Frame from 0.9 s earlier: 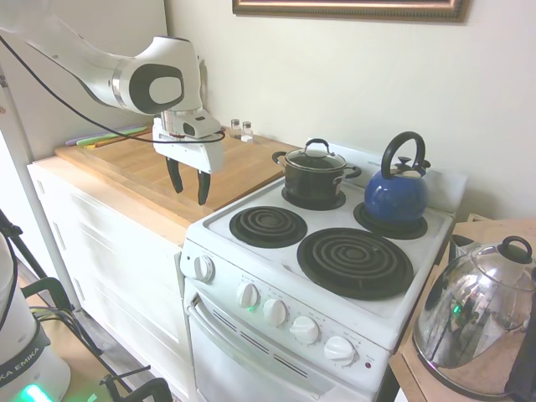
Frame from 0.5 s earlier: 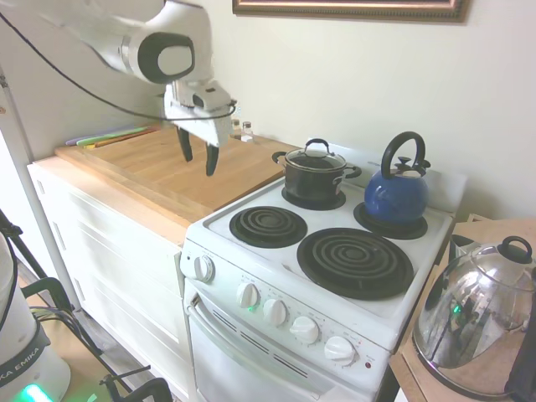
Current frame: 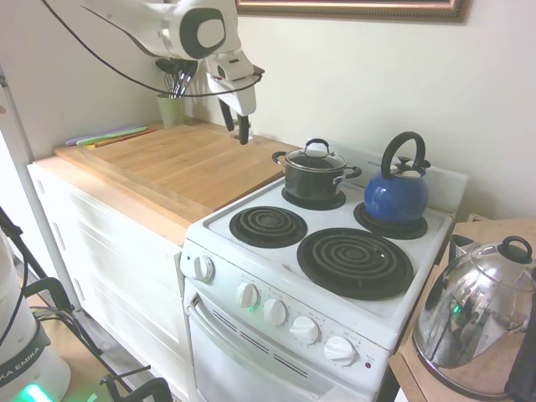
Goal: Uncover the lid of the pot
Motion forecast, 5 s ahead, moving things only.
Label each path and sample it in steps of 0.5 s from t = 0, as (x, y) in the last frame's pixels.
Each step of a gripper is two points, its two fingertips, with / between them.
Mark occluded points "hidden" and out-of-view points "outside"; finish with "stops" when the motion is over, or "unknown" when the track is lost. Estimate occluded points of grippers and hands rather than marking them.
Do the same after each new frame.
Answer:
glass pot lid with black handle: (316, 157) (316, 157) (316, 157) (316, 157) (316, 157) (318, 148) (322, 134) (263, 94) (166, 108) (142, 140) (142, 152)
gripper: (244, 141)/(230, 128) (291, 138)/(286, 126) (314, 147)/(311, 134) (321, 149)/(320, 138) (323, 146)/(322, 141) (321, 141)/(321, 140) (329, 123)/(329, 123) (276, 73)/(276, 73) (167, 80)/(167, 80) (139, 113)/(139, 113) (141, 126)/(141, 126)

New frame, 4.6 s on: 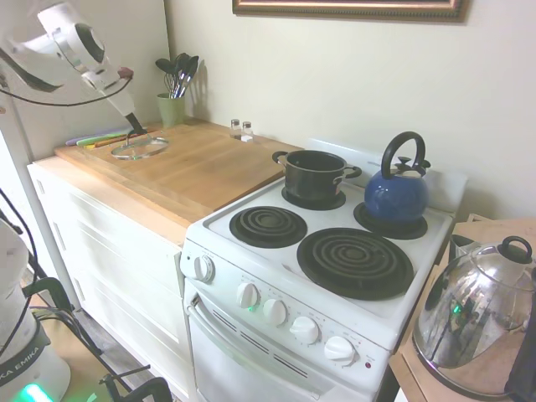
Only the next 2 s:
glass pot lid with black handle: (140, 147) (142, 154) (144, 160) stops
gripper: (140, 117)/(140, 117) (141, 127)/(141, 127) (144, 132)/(144, 132) (147, 132)/(147, 131) (152, 128)/(149, 124)

